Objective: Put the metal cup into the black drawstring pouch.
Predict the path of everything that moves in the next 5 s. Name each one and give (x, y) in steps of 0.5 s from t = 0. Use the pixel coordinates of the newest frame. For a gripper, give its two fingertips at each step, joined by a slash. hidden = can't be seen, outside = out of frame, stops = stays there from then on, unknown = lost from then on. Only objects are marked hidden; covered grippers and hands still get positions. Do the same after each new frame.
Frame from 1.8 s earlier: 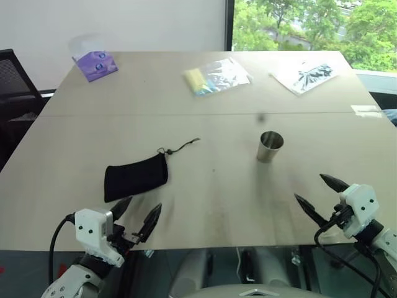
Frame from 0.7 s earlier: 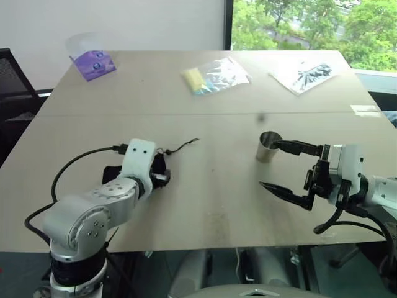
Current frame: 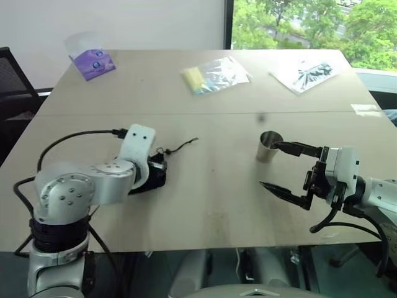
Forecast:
black drawstring pouch: (135, 176) (130, 171) (149, 154) (164, 141) (161, 142) (164, 141) (165, 138) (167, 136) (171, 133) (172, 132) (175, 132)
left gripper: (156, 165)/(161, 168) (150, 163)/(154, 165) (161, 157)/(163, 161) (168, 150)/(170, 158) (127, 135)/(154, 157) (133, 133)/(161, 156) (149, 133)/(167, 148) (165, 133)/(173, 140) (175, 130)/(178, 133) (176, 129)/(179, 132) (180, 129)/(183, 132)
right gripper: (259, 182)/(273, 144) (258, 182)/(272, 145) (259, 182)/(274, 145) (261, 181)/(277, 145) (261, 185)/(277, 148) (259, 186)/(274, 149) (260, 179)/(277, 144) (261, 173)/(279, 139) (265, 159)/(277, 127) (263, 161)/(270, 134) (263, 157)/(268, 139)

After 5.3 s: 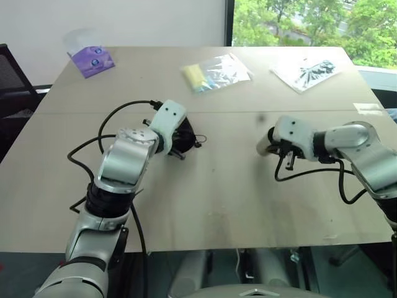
black drawstring pouch: (178, 133) (207, 132) (213, 133) (214, 135) (212, 138) (210, 138) (207, 140) (204, 141) (200, 144) (184, 141) (168, 137)
metal cup: (270, 142) (246, 144) (251, 141) (238, 144) (234, 143) (213, 140) (209, 142) (205, 143) (200, 145) (184, 142) (168, 140)
left gripper: (185, 130)/(188, 133) (218, 129)/(219, 133) (223, 131)/(223, 135) (226, 131)/(226, 134) (230, 131)/(229, 135) (226, 131)/(226, 135) (222, 134)/(222, 138) (218, 136)/(217, 140) (211, 138)/(210, 143) (189, 132)/(189, 136) (166, 126)/(167, 130)
right gripper: (265, 150)/(270, 140) (240, 147)/(247, 141) (245, 140)/(251, 137) (235, 143)/(241, 140) (232, 143)/(236, 141) (213, 145)/(217, 142) (206, 147)/(211, 142) (200, 149)/(205, 141) (197, 151)/(203, 137) (200, 149)/(210, 132) (202, 147)/(216, 126)

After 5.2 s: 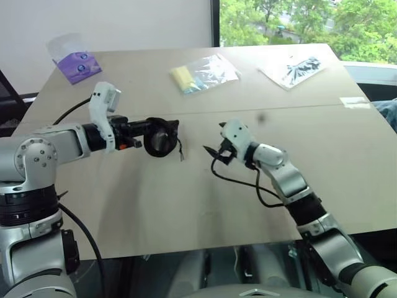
black drawstring pouch: (162, 136) (160, 130) (162, 126) (160, 129) (163, 135) (180, 137) (192, 136) (197, 137) (199, 140) (197, 144) (189, 143)
metal cup: (161, 138) (160, 133) (161, 129) (160, 132) (163, 138) hidden hidden hidden hidden hidden hidden
left gripper: (158, 124)/(158, 127) (155, 116)/(156, 120) (156, 111)/(157, 115) (154, 114)/(155, 118) (159, 123)/(160, 127) (179, 125)/(184, 129) (211, 106)/(218, 112) (230, 106)/(234, 109) (224, 124)/(226, 127) (218, 138)/(219, 141) (206, 138)/(215, 146)
right gripper: (203, 146)/(219, 124) (184, 146)/(198, 128) (171, 147)/(181, 135) (186, 142)/(188, 139) (210, 140)/(212, 137) (234, 112)/(236, 109) (237, 78)/(239, 74) (243, 72)/(246, 68) (271, 83)/(273, 80) (285, 106)/(288, 103) (279, 128)/(289, 121)

